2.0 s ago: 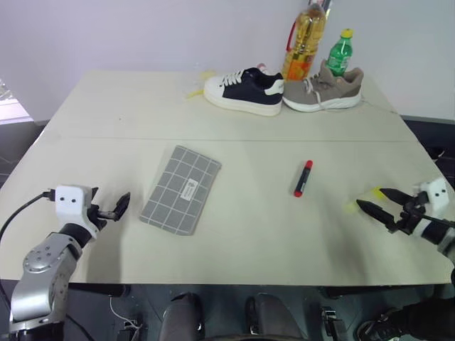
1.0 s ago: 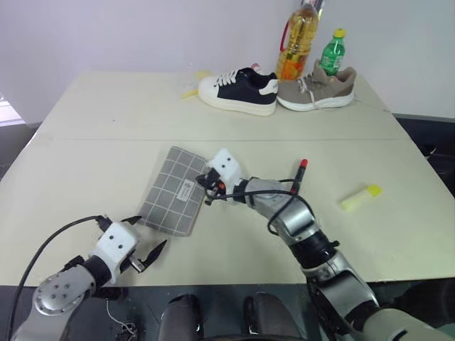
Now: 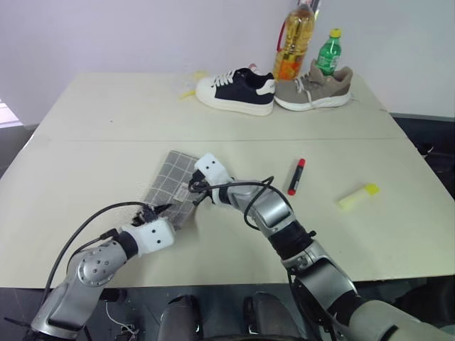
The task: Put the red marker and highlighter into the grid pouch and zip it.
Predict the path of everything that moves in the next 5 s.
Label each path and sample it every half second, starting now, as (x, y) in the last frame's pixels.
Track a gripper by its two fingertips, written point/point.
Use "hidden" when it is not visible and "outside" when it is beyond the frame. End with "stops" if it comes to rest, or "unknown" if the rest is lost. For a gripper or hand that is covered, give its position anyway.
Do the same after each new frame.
gray grid pouch: (173, 193) (181, 180) (198, 175) (207, 175) (211, 173) (227, 161) (242, 155) (231, 152) stops
red and black marker: (298, 178) (298, 178) (298, 178) (298, 178) (298, 178) (298, 178) (298, 178) (300, 178) (302, 178) (300, 155) (280, 140)
left gripper: (172, 205)/(171, 224) (174, 197)/(177, 201) (187, 193)/(192, 196) (194, 194)/(198, 197) (197, 191)/(201, 194) (216, 178)/(221, 180) (225, 168)/(229, 170) (216, 167)/(221, 170) stops
right gripper: (190, 188)/(194, 183) (208, 160)/(214, 155) (222, 161)/(236, 148) (232, 159)/(238, 153) (232, 161)/(235, 156) (233, 171)/(236, 167) (230, 185)/(234, 170) (273, 165)/(292, 149) (289, 175)/(301, 168) (295, 162)/(300, 157) (285, 146)/(288, 140)

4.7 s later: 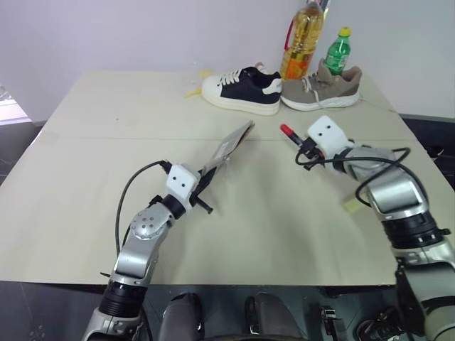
gray grid pouch: (227, 150) (230, 151) (241, 158) (250, 165) (256, 164) (264, 166) (264, 165) (243, 153) (243, 155) (245, 160) (251, 168)
red and black marker: (298, 140) (269, 139) (264, 153) (260, 163) hidden hidden hidden hidden hidden hidden hidden
yellow highlighter: (363, 199) (363, 199) (363, 199) (363, 199) (363, 199) (365, 198) (355, 183) (322, 138) (286, 150) (286, 149) (278, 160)
left gripper: (213, 166)/(218, 168) (217, 166)/(220, 168) (222, 171)/(226, 174) (232, 178)/(235, 180) (237, 180)/(241, 182) (245, 182)/(250, 184) (244, 180)/(248, 183) (226, 167)/(230, 169) (226, 169)/(229, 171) (228, 177)/(232, 179) (232, 185)/(236, 188)
right gripper: (297, 148)/(302, 142) (277, 144)/(279, 139) (264, 152)/(267, 147) (265, 172)/(277, 157) (322, 177)/(346, 169) (353, 188)/(376, 184) (342, 183)/(351, 174) (314, 146)/(322, 137) (284, 157)/(285, 144) (284, 155)/(284, 142) (276, 167)/(272, 151)

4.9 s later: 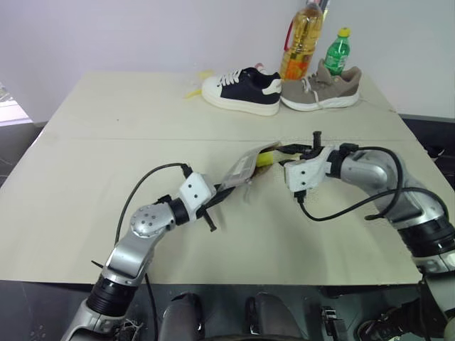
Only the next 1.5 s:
gray grid pouch: (250, 166) (255, 175) (249, 161) (241, 143)
yellow highlighter: (279, 156) (271, 177) hidden hidden
left gripper: (232, 185)/(236, 187) (233, 188)/(237, 191) (231, 173)/(234, 176) (227, 153)/(230, 155)
right gripper: (278, 163)/(274, 148) (267, 185)/(263, 163) (254, 177)/(254, 155) (237, 162)/(248, 150)

